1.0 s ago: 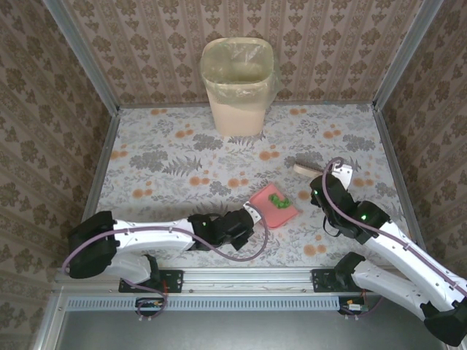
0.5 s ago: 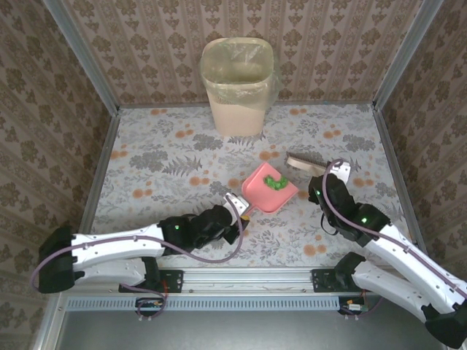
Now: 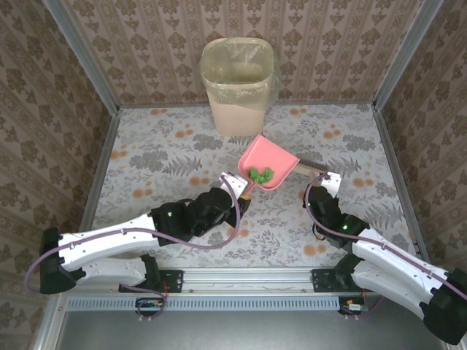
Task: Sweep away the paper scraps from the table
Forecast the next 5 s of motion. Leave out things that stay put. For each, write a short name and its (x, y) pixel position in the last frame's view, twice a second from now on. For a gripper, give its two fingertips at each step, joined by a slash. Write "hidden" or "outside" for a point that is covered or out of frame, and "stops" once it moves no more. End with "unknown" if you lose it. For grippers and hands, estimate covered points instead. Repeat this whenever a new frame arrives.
pink dustpan: (266, 165) (250, 110) (243, 67) (251, 42) (253, 35) (254, 32) (258, 37) (273, 79) (264, 123) (234, 159) (223, 178)
beige hand brush: (312, 172) (313, 168) (314, 165) (314, 165) (314, 165) (314, 165) (315, 165) (315, 164) (314, 163) (301, 168) (281, 171)
green paper scraps: (261, 176) (243, 120) (233, 86) hidden hidden hidden hidden hidden hidden hidden hidden
robot's left gripper: (241, 192)/(246, 196) (234, 141)/(240, 142) (244, 90)/(249, 87) (249, 67)/(251, 62) (255, 61)/(256, 56) (258, 59)/(258, 53) (259, 52)/(259, 46) (275, 86)/(279, 83) (245, 155)/(251, 156) (216, 190)/(222, 191) (207, 197)/(212, 198)
robot's right gripper: (313, 185)/(319, 187) (317, 182)/(323, 183) (317, 180)/(322, 182) (317, 180)/(323, 182) (317, 180)/(323, 182) (317, 180)/(323, 182) (317, 180)/(323, 182) (318, 180)/(324, 182) (317, 180)/(323, 181) (306, 181)/(312, 182) (288, 183)/(294, 183)

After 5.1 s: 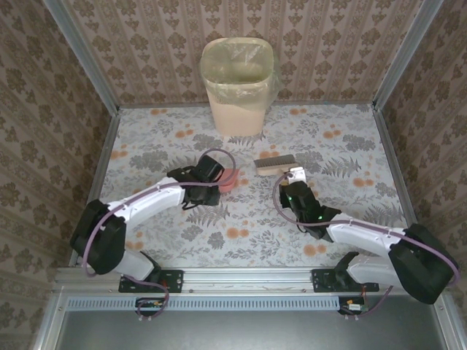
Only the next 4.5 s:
pink dustpan: (223, 180) (220, 168) stops
robot's left gripper: (208, 197)/(213, 198) (211, 185)/(217, 185) (217, 187)/(222, 187) (217, 189)/(226, 188) (213, 184)/(238, 184) (163, 154)/(191, 149) (126, 166)/(152, 156) (126, 176)/(152, 168) (125, 174)/(151, 167) (135, 168)/(160, 165)
robot's right gripper: (284, 184)/(290, 183) (280, 183)/(286, 182) (276, 185)/(284, 184) (277, 183)/(287, 182) (295, 178)/(312, 181) (304, 167)/(332, 175) (315, 148)/(343, 154) (324, 154)/(351, 157) (316, 161)/(342, 162) (313, 161)/(339, 161)

